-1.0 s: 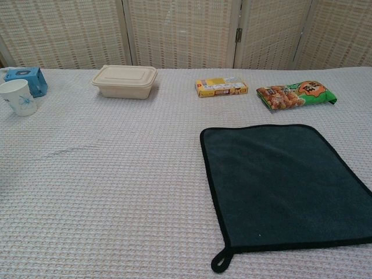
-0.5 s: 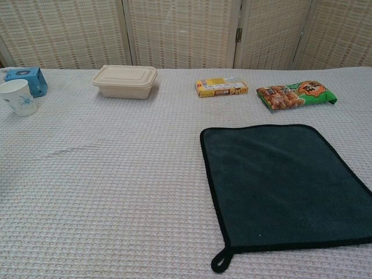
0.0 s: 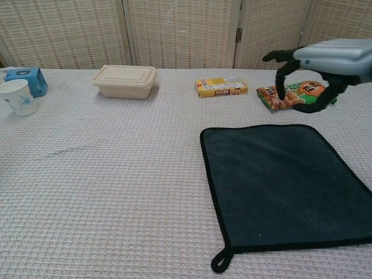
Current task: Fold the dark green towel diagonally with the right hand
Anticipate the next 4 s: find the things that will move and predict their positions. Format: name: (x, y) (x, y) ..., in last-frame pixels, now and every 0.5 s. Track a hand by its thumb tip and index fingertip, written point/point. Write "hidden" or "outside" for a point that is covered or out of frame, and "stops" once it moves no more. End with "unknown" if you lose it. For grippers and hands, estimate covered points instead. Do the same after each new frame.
dark green towel with yellow underside: (288, 187) (288, 187) (288, 187) (288, 187) (290, 189) (305, 198) (314, 201) (318, 203) (318, 203)
right robot hand: (294, 107)/(282, 98) (228, 125)/(215, 115) (214, 136)/(201, 126) (213, 137)/(208, 129) (234, 143)/(231, 137) (326, 184)/(323, 178) outside outside outside

